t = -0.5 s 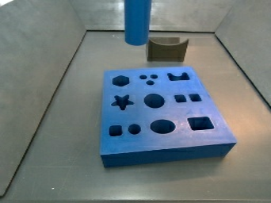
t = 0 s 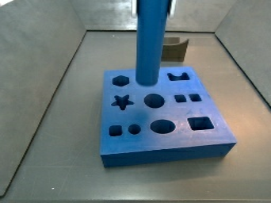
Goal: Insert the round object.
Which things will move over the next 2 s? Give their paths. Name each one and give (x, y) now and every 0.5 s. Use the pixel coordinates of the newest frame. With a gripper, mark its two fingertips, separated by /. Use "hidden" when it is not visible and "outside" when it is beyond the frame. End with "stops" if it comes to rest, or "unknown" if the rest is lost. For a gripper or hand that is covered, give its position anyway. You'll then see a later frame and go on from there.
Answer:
blue cylindrical peg: (150, 37) (159, 61) (169, 65) (159, 65) (151, 80)
blue block with shaped holes: (161, 115) (161, 115) (162, 115) (160, 115) (155, 116)
robot gripper: (135, 17)/(171, 17) (146, 47)/(178, 48) (156, 53)/(187, 54) (146, 52)/(176, 55) (138, 67)/(168, 70)

